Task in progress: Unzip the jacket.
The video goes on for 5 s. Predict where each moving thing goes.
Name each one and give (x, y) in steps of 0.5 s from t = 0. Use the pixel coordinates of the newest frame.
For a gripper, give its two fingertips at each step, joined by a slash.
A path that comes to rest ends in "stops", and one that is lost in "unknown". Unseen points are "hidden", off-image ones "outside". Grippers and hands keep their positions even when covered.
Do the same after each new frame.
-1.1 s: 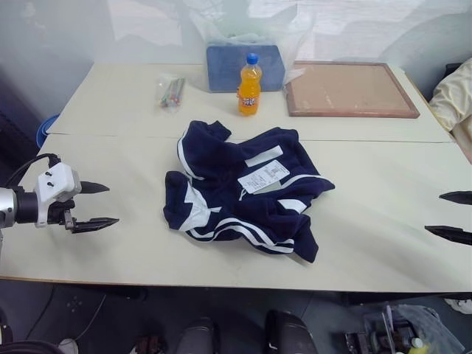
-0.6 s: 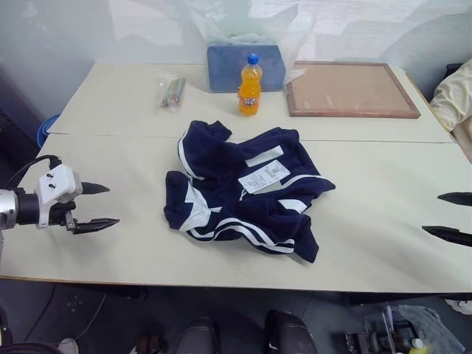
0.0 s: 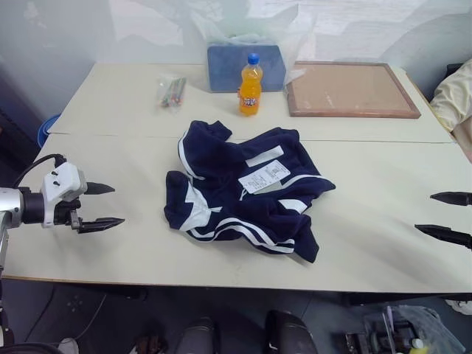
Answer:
navy jacket with white stripes: (246, 192) (244, 192) (247, 192) (241, 192) (232, 193) (232, 195) (229, 196) (247, 210) (259, 227) (257, 228) (253, 228)
white paper hang tag: (263, 177) (261, 177) (264, 177) (255, 178) (240, 178) (243, 178) (243, 177) (258, 196) (271, 222) (268, 220) (268, 220)
left gripper: (115, 190)/(125, 220) (197, 201)/(192, 237) (206, 212)/(197, 234) (193, 204)/(192, 210) (174, 193)/(173, 198) (179, 199)/(178, 204) (181, 200)/(180, 204) (189, 221)/(187, 226) (199, 256)/(197, 261) (190, 245)/(187, 257) (179, 241)/(172, 282)
right gripper: (430, 196)/(414, 226) (369, 178)/(358, 212) (336, 181)/(326, 213) (338, 187)/(327, 219) (311, 197)/(303, 231) (294, 209)/(288, 244) (281, 222)/(280, 230) (333, 242)/(332, 248) (363, 259)/(364, 265) (355, 263)/(356, 275) (359, 242)/(365, 282)

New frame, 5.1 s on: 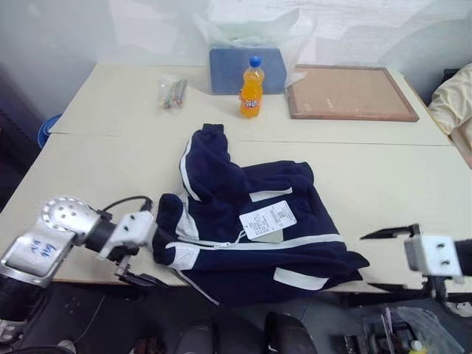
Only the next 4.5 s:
white paper hang tag: (268, 220) (267, 220) (266, 220) (263, 217) (259, 210) (260, 205) (271, 207) (327, 197) (430, 189) (364, 216)
left gripper: (177, 240)/(169, 287) (192, 224)/(184, 260) (202, 216)/(201, 251) (209, 212)/(209, 246) (210, 213)/(206, 246) (214, 218)/(207, 250) (219, 230)/(211, 263) (221, 220)/(218, 258) (218, 221)/(213, 255) (201, 203)/(201, 234)
right gripper: (360, 238)/(367, 284) (325, 214)/(330, 259) (289, 213)/(290, 253) (265, 206)/(261, 242) (262, 194)/(253, 223) (259, 198)/(260, 209) (271, 207)/(272, 211) (335, 199)/(335, 205) (434, 191)/(434, 198) (387, 220)/(381, 238)

